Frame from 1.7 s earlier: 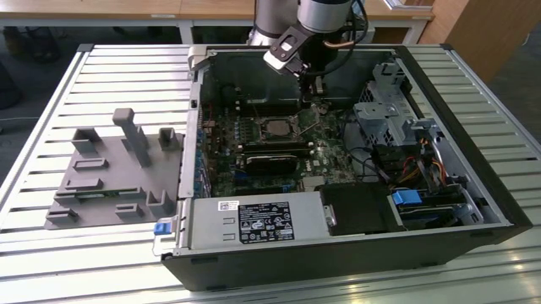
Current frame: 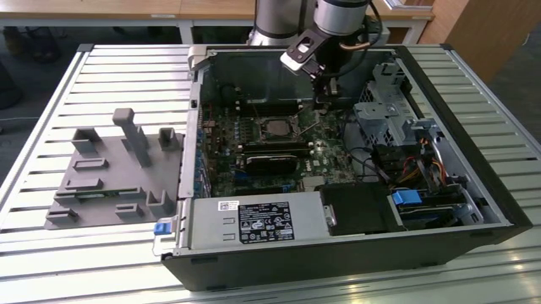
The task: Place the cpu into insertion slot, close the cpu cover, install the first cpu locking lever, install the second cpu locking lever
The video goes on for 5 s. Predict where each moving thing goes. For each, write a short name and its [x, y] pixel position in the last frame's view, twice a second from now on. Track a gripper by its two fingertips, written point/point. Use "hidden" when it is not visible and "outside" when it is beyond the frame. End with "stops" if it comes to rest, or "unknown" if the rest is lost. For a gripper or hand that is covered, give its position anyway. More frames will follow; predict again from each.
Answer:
gripper: [320, 120]/[320, 120] [322, 121]/[322, 120] [325, 121]/[325, 121] [328, 121]/[328, 120] [331, 120]/[331, 120] [332, 121]/[331, 121] [331, 123]/[331, 122] [329, 123]/[329, 123] [325, 124]/[325, 123] [320, 124]/[320, 124] [316, 125]/[316, 124]

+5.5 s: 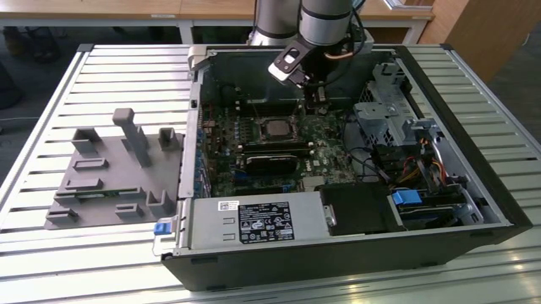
metal CPU socket cover: [298, 117] [296, 117] [294, 117] [292, 117] [290, 117] [286, 118] [284, 120] [282, 122] stops
gripper: [312, 125]/[312, 125] [308, 126]/[308, 126] [306, 127]/[306, 127] [304, 128]/[304, 128] [301, 130]/[301, 130] [296, 132]/[296, 131] [292, 132]/[292, 132] [290, 132]/[290, 132] [288, 132]/[287, 132] stops

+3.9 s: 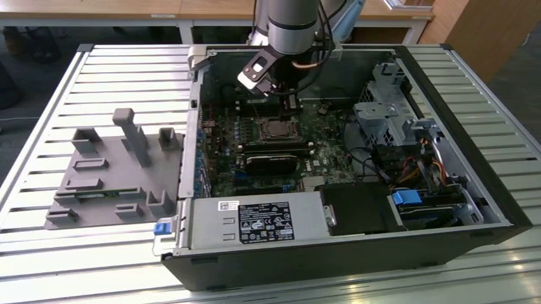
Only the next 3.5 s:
gripper: [288, 132]/[288, 132] [286, 132]/[286, 132] [285, 133]/[285, 132] [284, 133]/[284, 132] [284, 132]/[284, 131] [285, 129]/[284, 129] [285, 125]/[285, 125] [285, 121]/[285, 121]

